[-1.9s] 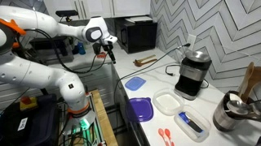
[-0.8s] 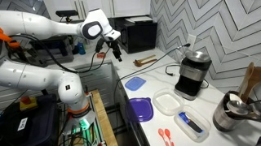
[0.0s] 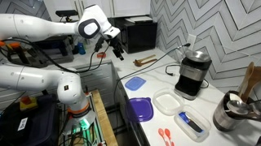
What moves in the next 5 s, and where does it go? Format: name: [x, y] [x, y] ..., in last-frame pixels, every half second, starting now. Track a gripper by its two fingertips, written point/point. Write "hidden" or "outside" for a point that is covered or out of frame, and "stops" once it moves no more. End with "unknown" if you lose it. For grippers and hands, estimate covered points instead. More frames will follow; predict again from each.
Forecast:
gripper: [124, 60]/[124, 54] [124, 60]/[124, 54] [131, 73]/[134, 65] [140, 92]/[146, 84] [149, 108]/[157, 99] [148, 113]/[157, 103] [151, 124]/[161, 113] [157, 139]/[168, 128] [161, 144]/[173, 135] outside/[176, 139] outside/[176, 143]

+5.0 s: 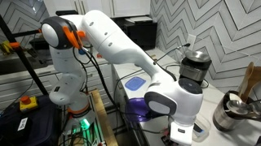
orange plastic spoon: [165, 140] [166, 140] [165, 140] [165, 140] [165, 140] [165, 140] [167, 140] [166, 135] [163, 113] [160, 91] [165, 90]
orange plastic spoon: hidden hidden [169, 140] [169, 140] [169, 140] [169, 140] [170, 140] [169, 135] [165, 113] [162, 91] [167, 90]
gripper: outside/[176, 143] outside/[174, 144] [167, 142]/[172, 139] [166, 140]/[172, 135] outside/[178, 141] outside/[178, 144] outside [165, 144]/[167, 142] [164, 122]/[166, 121] [160, 95]/[162, 94] [167, 94]/[168, 94]

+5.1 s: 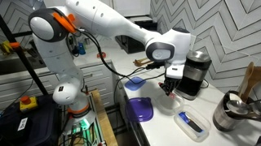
orange plastic spoon: [166, 90] [167, 95] [167, 96] [165, 98] [165, 98] [165, 98] [166, 99] [168, 100] [171, 102] [173, 103] [176, 105]
orange plastic spoon: [168, 90] [168, 95] [168, 95] [168, 98] [168, 98] [168, 98] [168, 98] [170, 99] [172, 101] [175, 103] [178, 104]
clear square container: [169, 102] [170, 103] [170, 103] [170, 103] [170, 103] [170, 103] [170, 103] [171, 105] [173, 107] [175, 109] [177, 112]
clear rectangular container: [192, 123] [193, 124] [193, 124] [193, 124] [193, 124] [193, 124] [193, 124] [194, 125] [196, 127] [200, 130] [203, 133]
blue and black utility knife: [191, 122] [191, 123] [191, 123] [191, 123] [191, 123] [191, 123] [191, 123] [193, 125] [194, 126] [198, 129] [201, 133]
gripper: [168, 95]/[169, 95] [168, 99]/[170, 98] [167, 99]/[169, 99] [165, 101]/[172, 97] [163, 100]/[173, 95] [162, 101]/[171, 95] [165, 102]/[169, 99] [168, 103]/[170, 101] [171, 105]/[173, 104] [174, 106]/[176, 105] [178, 109]/[179, 107]

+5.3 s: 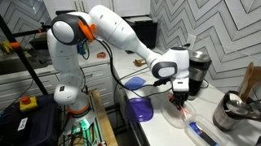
orange plastic spoon: [180, 105] [180, 109] [181, 109] [181, 109] [181, 109] [182, 109] [182, 110] [183, 110] [185, 111] [189, 114] [190, 114]
gripper: [179, 110]/[181, 108] [180, 110]/[183, 108] [178, 109]/[181, 107] [174, 108]/[181, 101] [176, 107]/[178, 104] [177, 105]/[177, 105] [176, 108]/[178, 105] [175, 112]/[178, 106] [177, 113]/[178, 111] [179, 112]/[179, 110] [178, 114]/[178, 107]

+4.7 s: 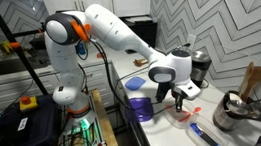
orange plastic spoon: [190, 114] [190, 114] [190, 114] [190, 114] [190, 114] [190, 114] [187, 113] [187, 112] [191, 113] [192, 111] [188, 108]
gripper: [178, 112]/[178, 110] [179, 114]/[179, 105] [181, 116]/[181, 103] [185, 116]/[182, 103] [187, 116]/[182, 104] [189, 118]/[184, 107] [188, 117]/[185, 110] [188, 114]/[187, 112] [191, 115]/[190, 113] [190, 115]/[190, 113] [187, 111]/[188, 109]

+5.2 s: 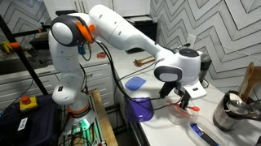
gripper: [184, 110]/[185, 107] [182, 108]/[183, 106] [182, 109]/[183, 107] [183, 111]/[185, 109] [183, 111]/[190, 105] [178, 106]/[185, 96] [162, 109]/[166, 97] [144, 117]/[148, 103] [143, 117]/[147, 103] [132, 122]/[135, 106] [129, 122]/[132, 106]

